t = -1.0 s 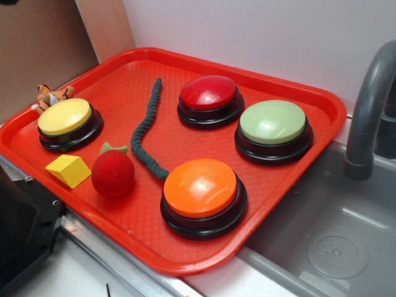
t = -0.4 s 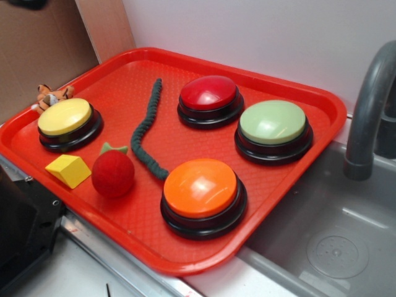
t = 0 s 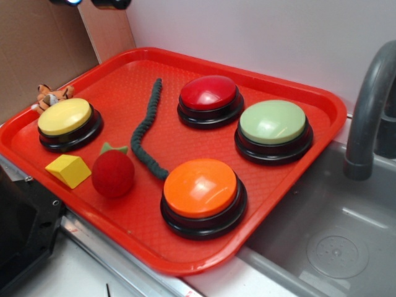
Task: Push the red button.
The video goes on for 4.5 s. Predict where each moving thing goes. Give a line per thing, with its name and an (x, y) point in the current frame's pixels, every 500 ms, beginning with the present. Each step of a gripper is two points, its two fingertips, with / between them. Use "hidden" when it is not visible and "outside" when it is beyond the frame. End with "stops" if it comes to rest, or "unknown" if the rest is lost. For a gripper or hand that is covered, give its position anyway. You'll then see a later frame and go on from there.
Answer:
robot's right gripper: (77, 4)/(115, 4) (114, 31)/(152, 37) (151, 59)/(184, 70) (182, 78)/(212, 93) (187, 76)/(217, 91) (156, 20)/(188, 34) (140, 21)/(175, 30) (133, 20)/(169, 24) (132, 21)/(169, 25) (133, 24)/(170, 29)

